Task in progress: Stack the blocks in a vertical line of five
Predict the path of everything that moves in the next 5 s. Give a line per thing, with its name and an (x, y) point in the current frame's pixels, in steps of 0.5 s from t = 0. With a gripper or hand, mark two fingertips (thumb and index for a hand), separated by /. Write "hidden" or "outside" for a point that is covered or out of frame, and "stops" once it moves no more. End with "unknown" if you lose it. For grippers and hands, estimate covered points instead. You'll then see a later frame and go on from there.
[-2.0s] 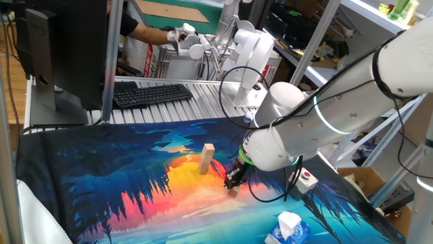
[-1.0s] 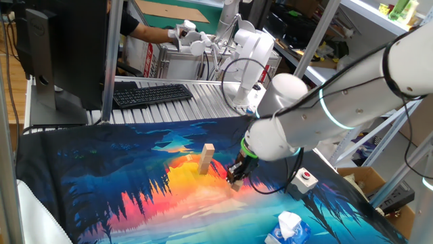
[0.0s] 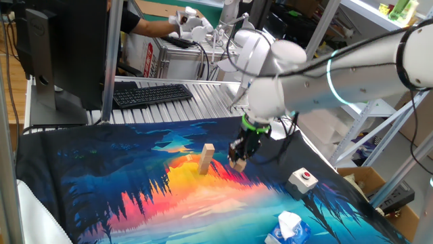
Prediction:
small wooden cube: (238, 164) (237, 154) (235, 143) (231, 141) (225, 138) (222, 137) (220, 138) (217, 138) (215, 139) stops
human hand on the right: (182, 16)/(186, 20) (181, 10)/(185, 15) (180, 5)/(185, 9) (178, 4)/(183, 8) (176, 4)/(180, 8) (174, 3)/(179, 7) (173, 3)/(177, 7) (171, 3)/(176, 7) stops
gripper: (233, 166)/(240, 164) (232, 153)/(240, 152) (230, 145)/(238, 145) (226, 143)/(235, 144) (219, 139)/(227, 140) (216, 138)/(224, 139) (215, 137)/(223, 139) (211, 138)/(219, 139) (209, 138)/(217, 140) stops

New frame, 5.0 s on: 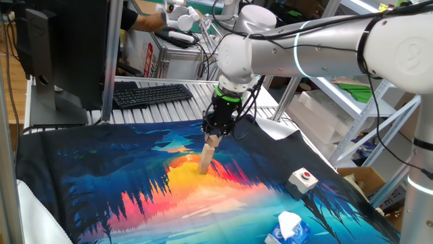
human hand on the right: (169, 5)/(174, 9) (170, 6)/(174, 10) (169, 7)/(174, 11) (169, 7)/(174, 11) (169, 7)/(174, 11) (169, 7)/(174, 11) (169, 7)/(174, 11) (170, 6)/(175, 10) (173, 3)/(178, 7) (179, 2)/(184, 6) (183, 1)/(188, 4)
gripper: (207, 140)/(215, 141) (207, 141)/(215, 142) (207, 142)/(215, 143) (207, 144)/(215, 145) (207, 143)/(215, 145) (207, 143)/(215, 145) (205, 143)/(216, 145) (204, 141)/(220, 144) (209, 137)/(229, 140) (223, 136)/(238, 138) (233, 135)/(249, 136)

